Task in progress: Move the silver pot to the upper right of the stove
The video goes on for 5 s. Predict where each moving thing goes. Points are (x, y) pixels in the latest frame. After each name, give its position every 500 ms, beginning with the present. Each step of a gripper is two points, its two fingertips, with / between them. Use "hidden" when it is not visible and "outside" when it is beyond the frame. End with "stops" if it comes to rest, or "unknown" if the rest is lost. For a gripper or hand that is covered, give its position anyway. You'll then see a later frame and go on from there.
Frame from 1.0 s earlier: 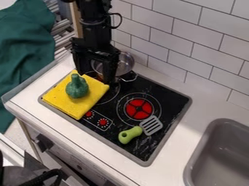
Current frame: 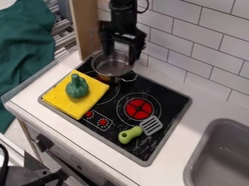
silver pot: (113, 66) (113, 66) (113, 66) (113, 66) (113, 66) (114, 67) (118, 68) (121, 64) (135, 75) (151, 84) (165, 92)
black robot gripper: (107, 57)/(131, 65) (99, 59)/(123, 65) (94, 61)/(118, 66) (89, 63)/(112, 67) (83, 64)/(106, 68) (88, 71)/(105, 74) (95, 69)/(100, 70) (98, 65)/(102, 65) (111, 73)/(115, 74) (126, 81)/(130, 82) (141, 87)/(145, 89)

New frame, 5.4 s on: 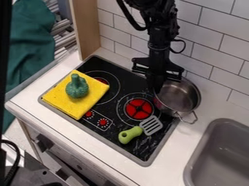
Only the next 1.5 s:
black robot gripper: (153, 92)/(157, 94) (151, 95)/(155, 97) (140, 94)/(155, 99) (129, 81)/(154, 85)

